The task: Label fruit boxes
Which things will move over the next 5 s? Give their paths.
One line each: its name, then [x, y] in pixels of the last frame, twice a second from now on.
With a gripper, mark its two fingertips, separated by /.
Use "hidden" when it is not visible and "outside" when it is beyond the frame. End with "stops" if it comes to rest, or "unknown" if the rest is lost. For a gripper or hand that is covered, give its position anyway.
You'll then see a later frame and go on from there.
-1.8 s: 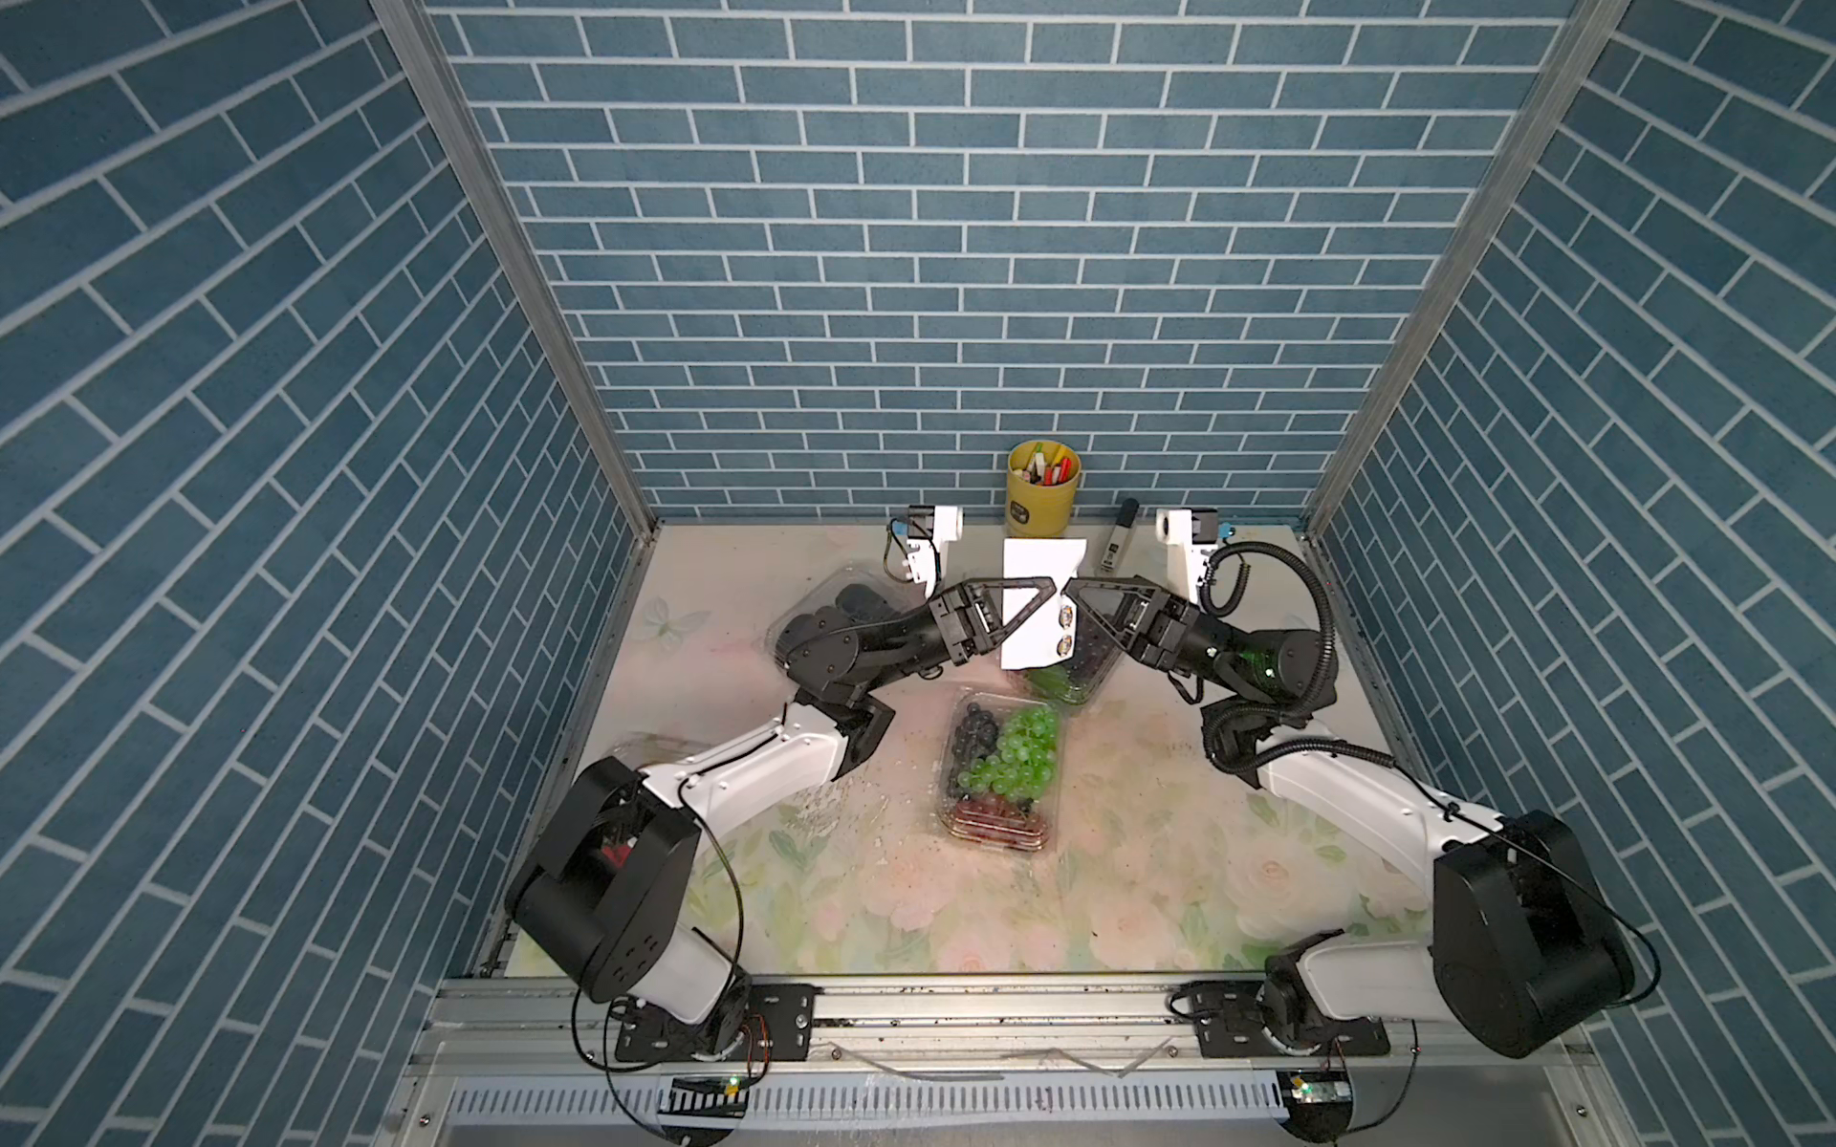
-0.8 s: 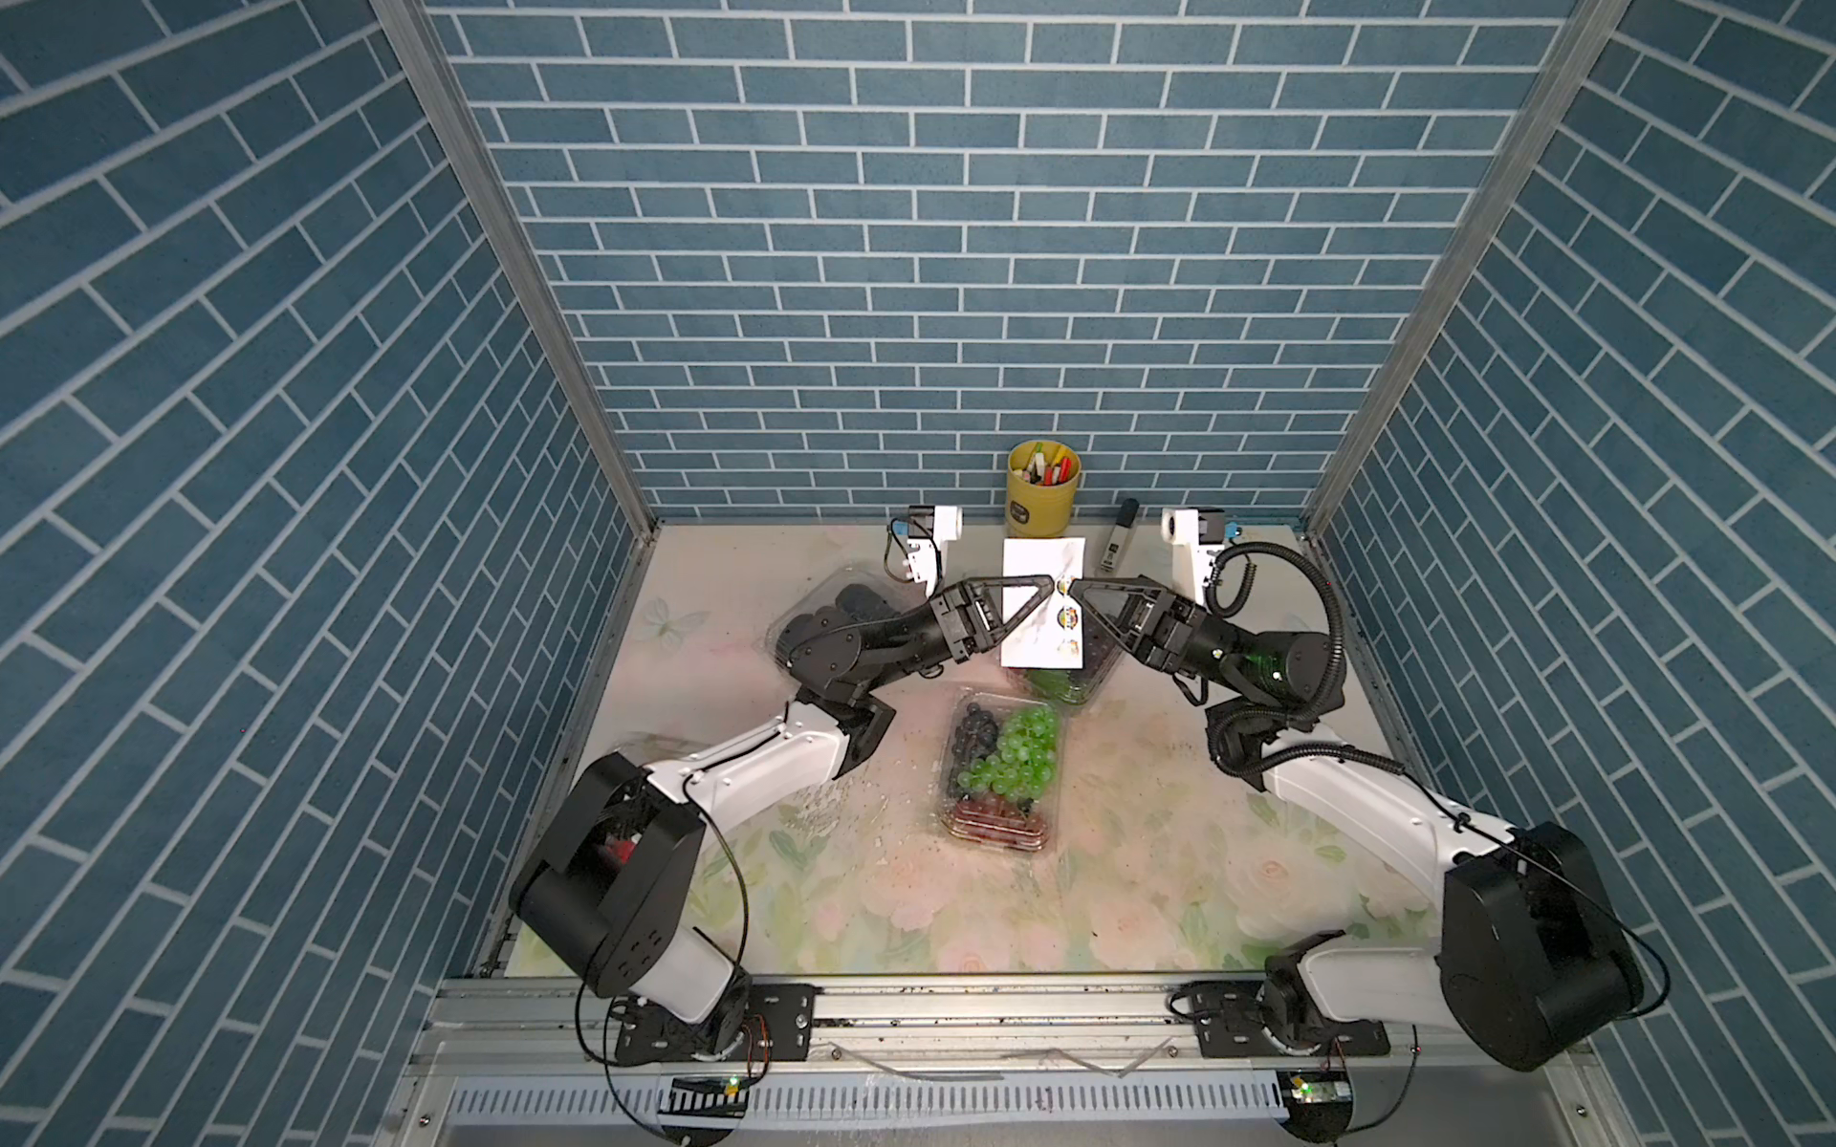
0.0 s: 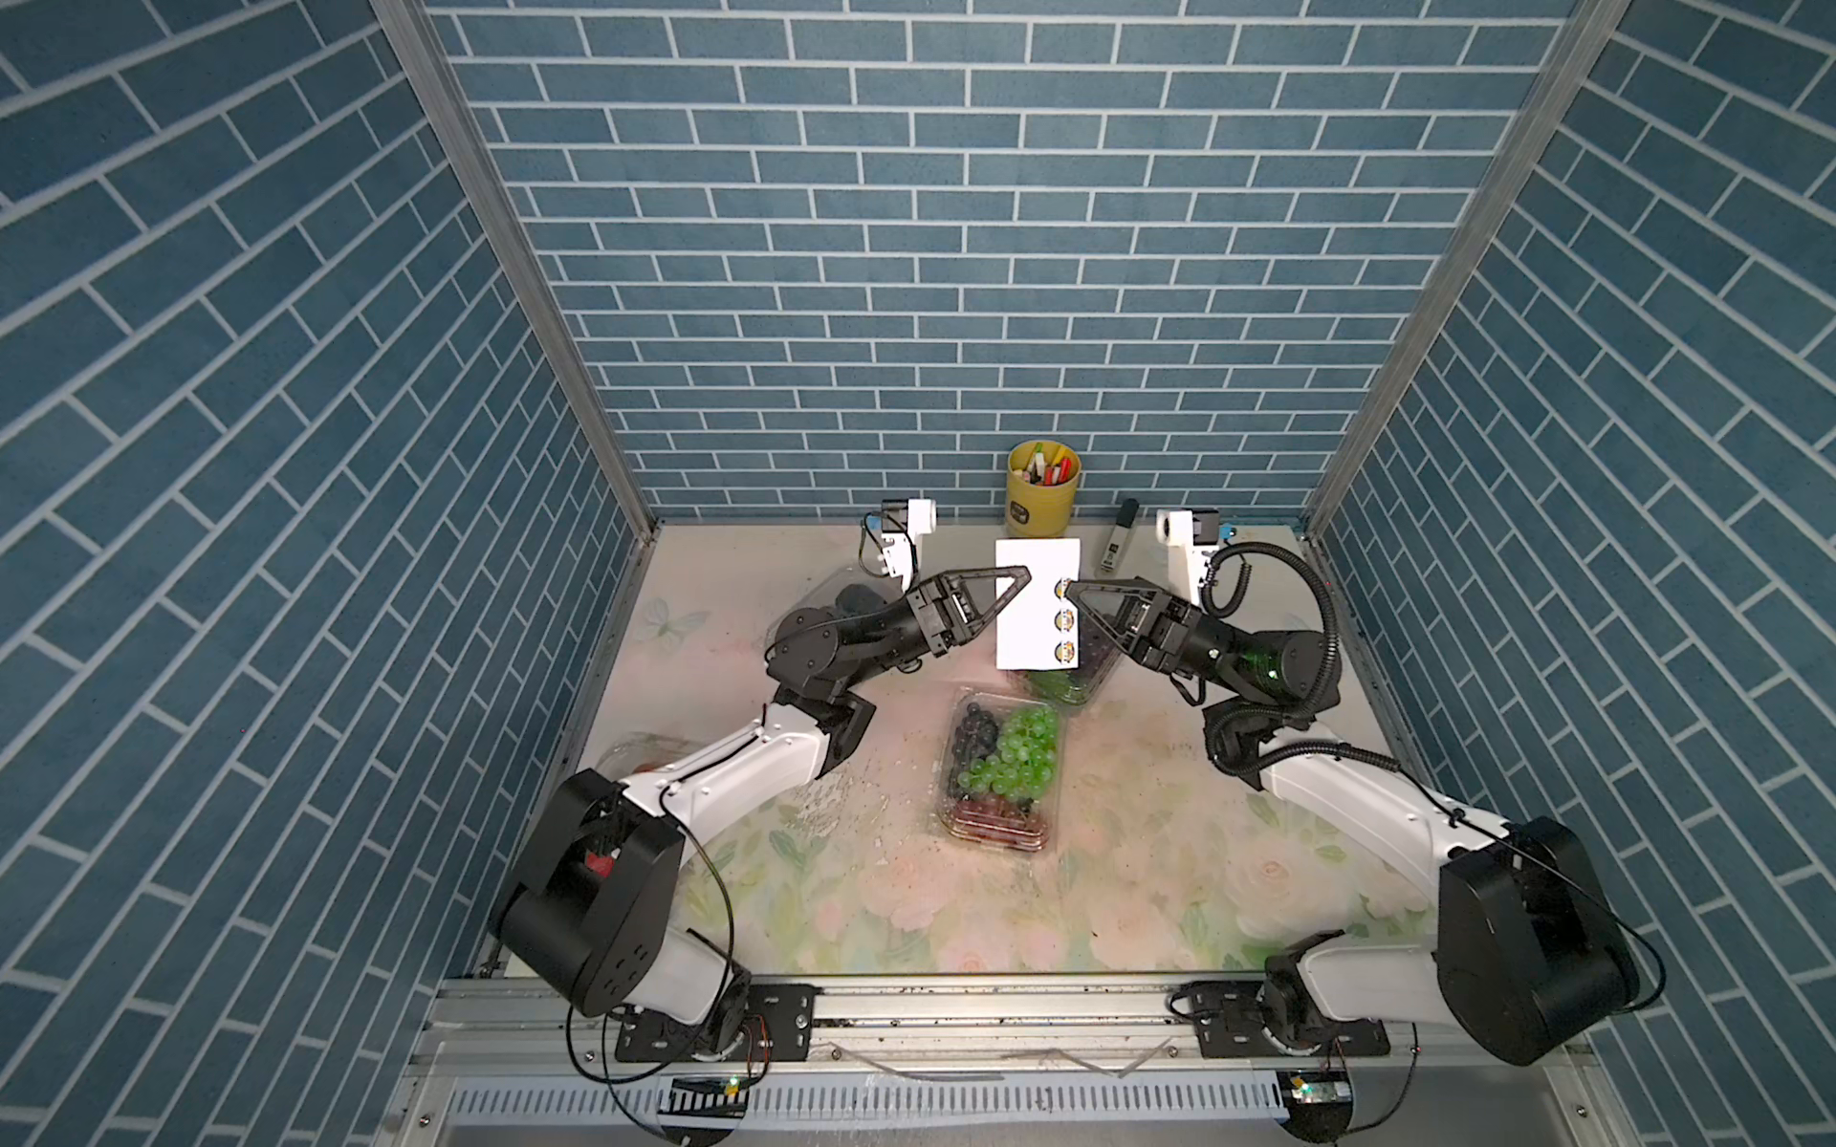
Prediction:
white sticker sheet: [1038, 605] [1018, 615] [1000, 634] [999, 638] [1004, 642] [993, 639] stops
small round fruit sticker: [1064, 588] [1047, 601] [1029, 622] [1027, 623] stops
robot's left gripper: [1027, 573]/[1027, 573] [1001, 582]/[1002, 582] [996, 607]/[996, 608] [1000, 612]/[1001, 613] [1006, 617]/[1007, 618] [1001, 615]/[1002, 615] stops
robot's right gripper: [1069, 588]/[1068, 588] [1090, 600]/[1087, 593] [1046, 613]/[1051, 612] [1024, 620]/[1031, 619] [1019, 620]/[1028, 620] [1021, 623]/[1031, 623] [1030, 615]/[1038, 614] [1018, 618]/[1024, 619] stops

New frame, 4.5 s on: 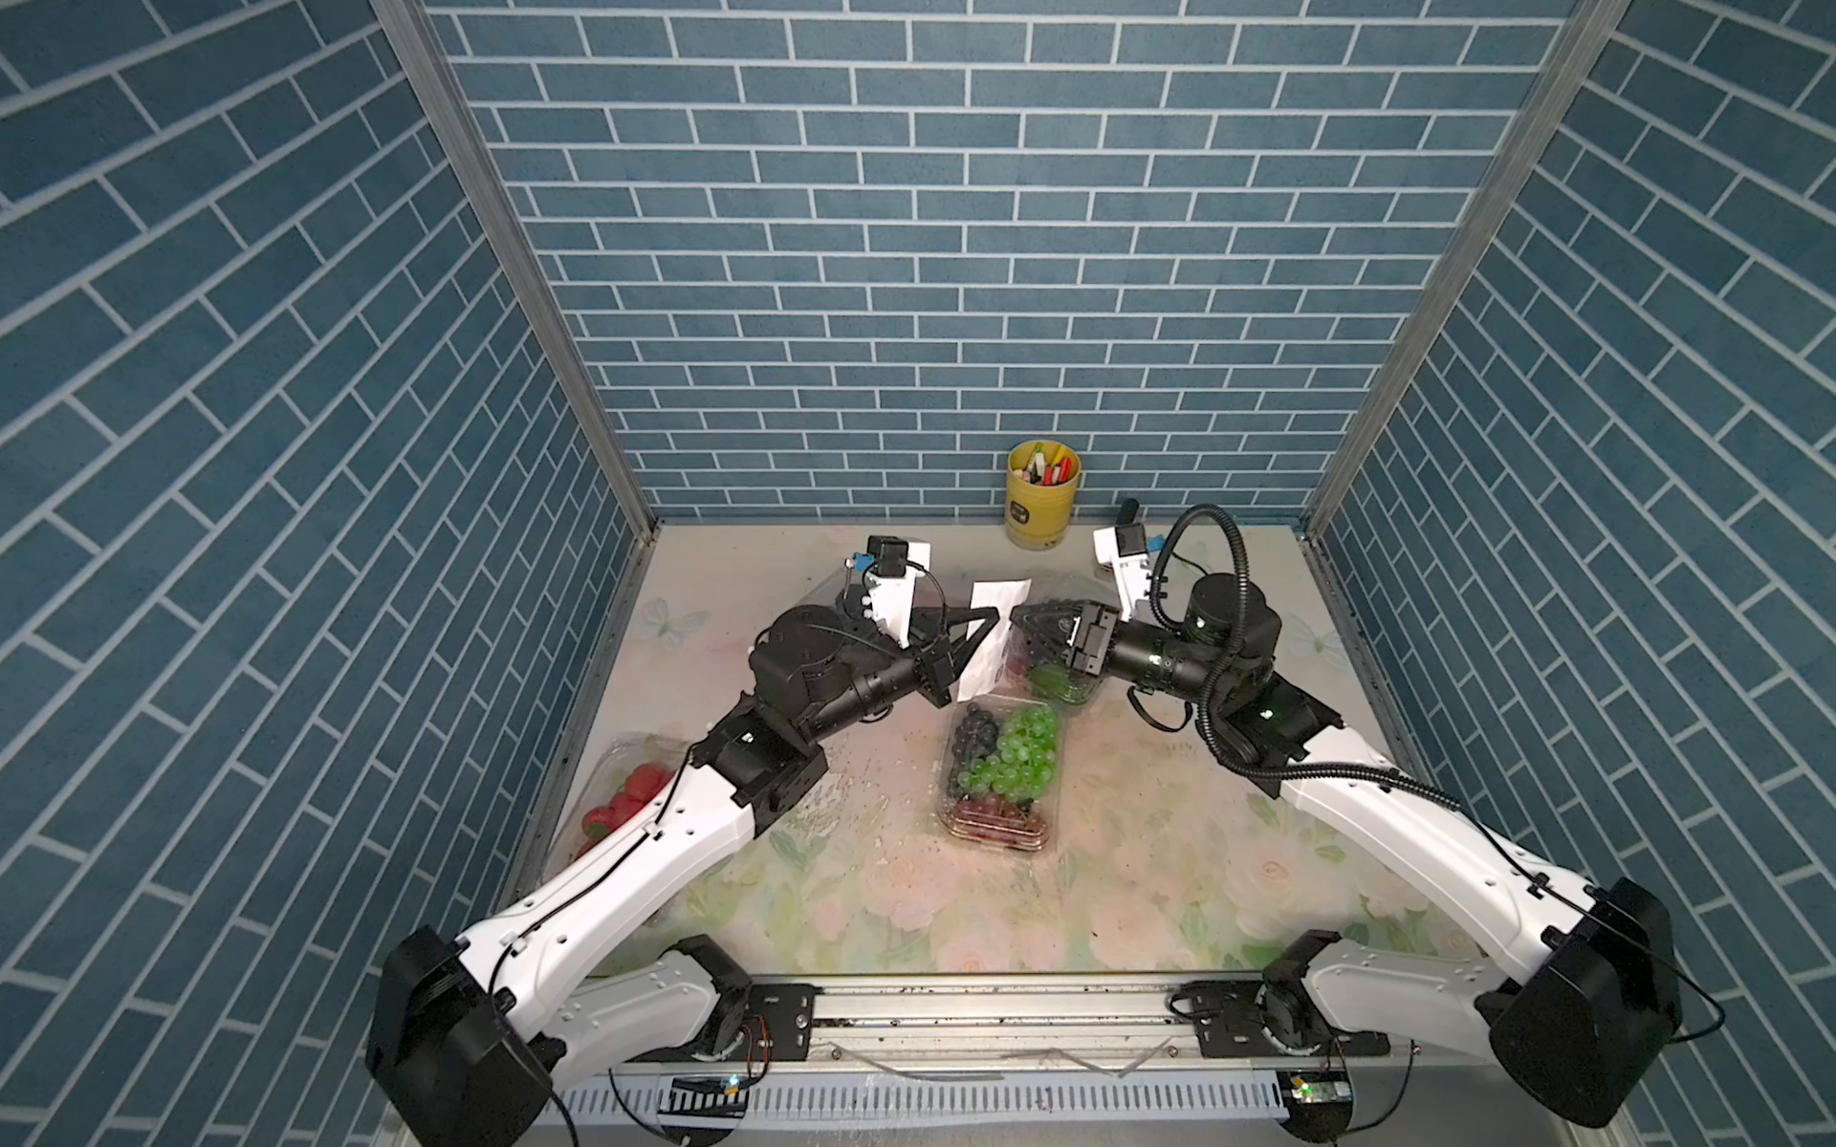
white sticker sheet: [990, 637] [988, 635] [985, 634] [982, 634] [977, 633] [974, 631] [956, 630] [912, 633] [855, 650] stops
robot's left gripper: [996, 613]/[997, 614] [992, 612]/[994, 613] [990, 609]/[991, 610] [990, 610]/[991, 610] [991, 610]/[992, 611] [987, 610]/[988, 610] [974, 608]/[975, 608] [908, 611]/[910, 611] [855, 641]/[856, 641] stops
robot's right gripper: [1013, 613]/[1020, 615] [1014, 619]/[1023, 620] [1021, 610]/[1026, 611] [1008, 614]/[1013, 615] [1003, 614]/[1005, 614] [1003, 614]/[1003, 614] [1010, 618]/[1010, 618] [1029, 653]/[1029, 653] [1025, 720]/[1025, 720] [1015, 739]/[1015, 739] [1015, 751]/[1015, 751]

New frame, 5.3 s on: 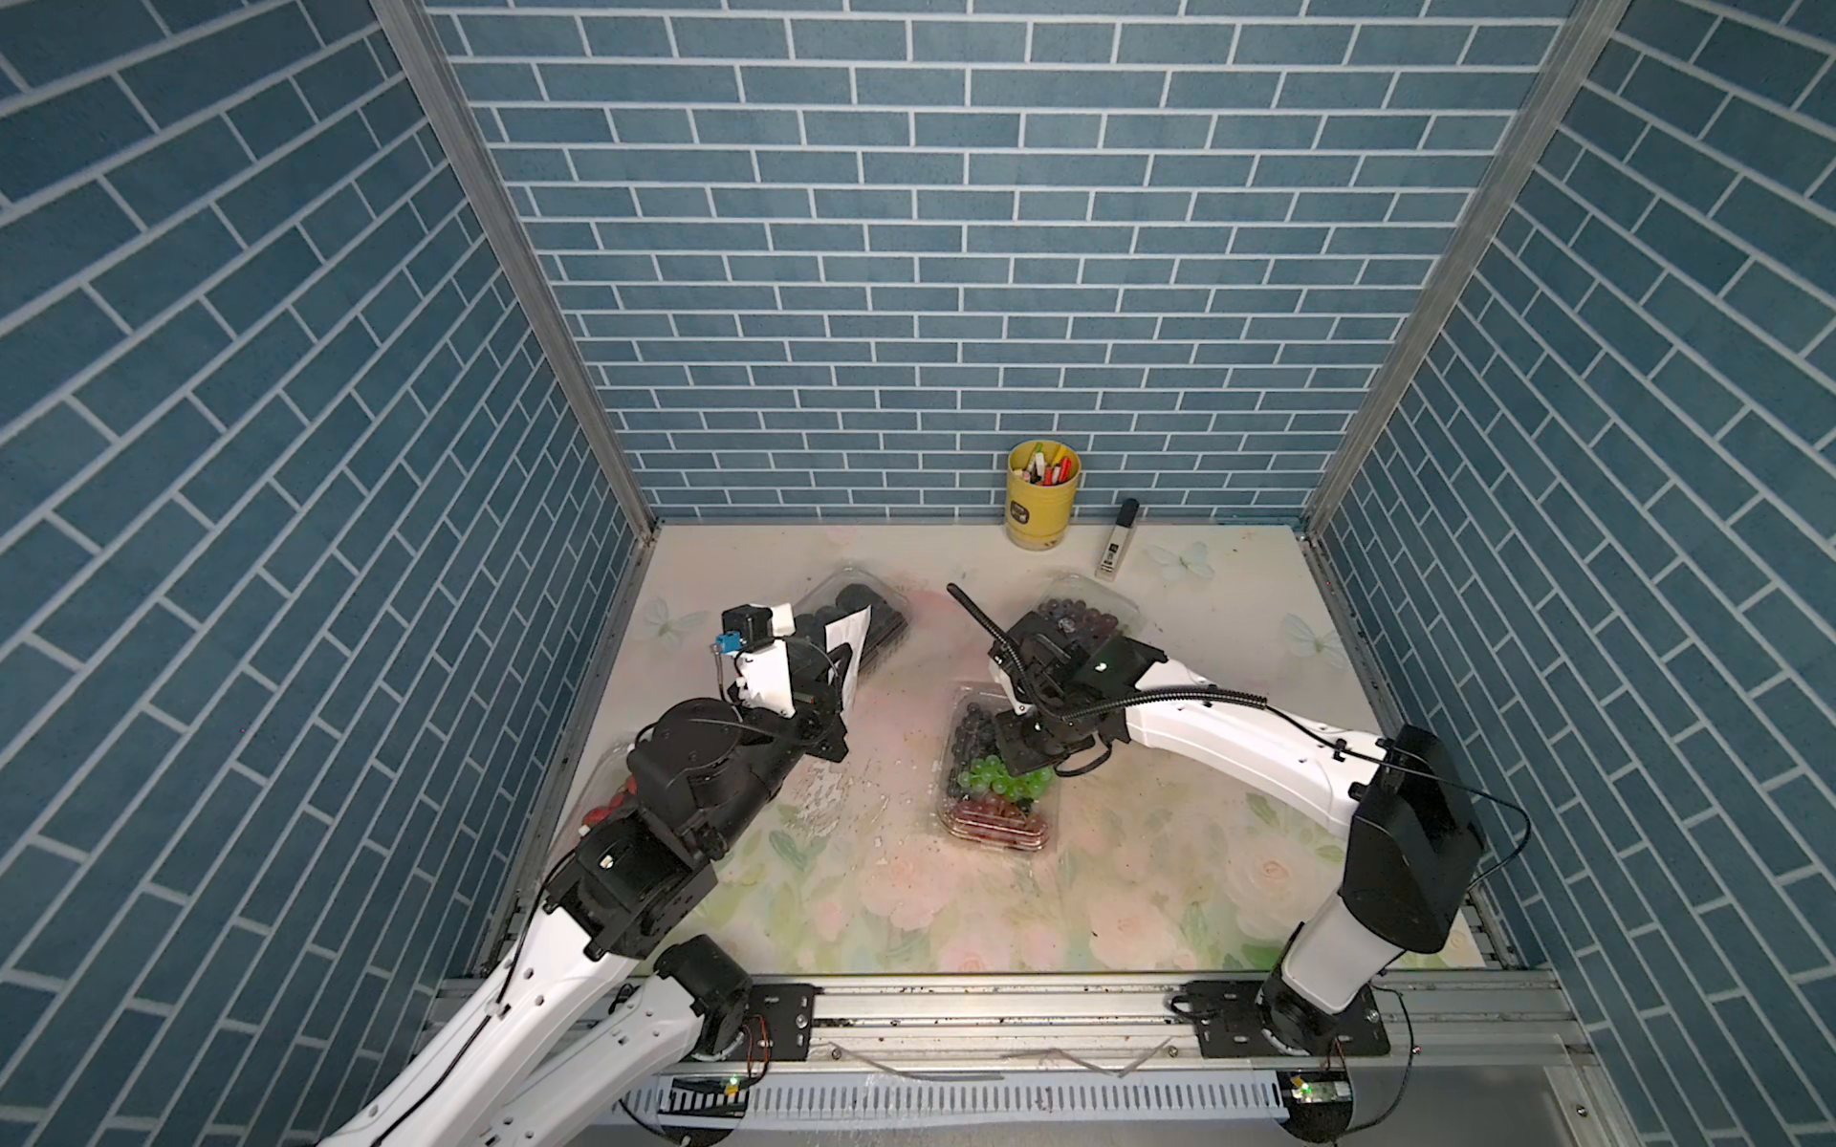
white sticker sheet: [843, 660] [843, 660] [846, 660] [846, 660] [846, 660] [847, 660] [866, 668] [938, 662] [984, 637] [991, 629] [998, 622]
robot's left gripper: [850, 649]/[851, 649] [850, 649]/[852, 649] [852, 649]/[854, 649] [852, 649]/[854, 649] [853, 649]/[854, 649] [853, 649]/[855, 649] [870, 653]/[872, 654] [942, 638]/[942, 638] [984, 608]/[985, 608] [994, 598]/[994, 598] [985, 591]/[987, 591]
robot's right gripper: [1013, 755]/[1013, 755] [1001, 764]/[1003, 763] [991, 762]/[999, 759] [992, 770]/[1003, 766] [974, 776]/[985, 773] [982, 758]/[993, 755] [1004, 760]/[1010, 758] [1040, 692]/[1063, 688] [1024, 647]/[1038, 639] [1016, 625]/[1020, 619] [1024, 613]/[1024, 613]

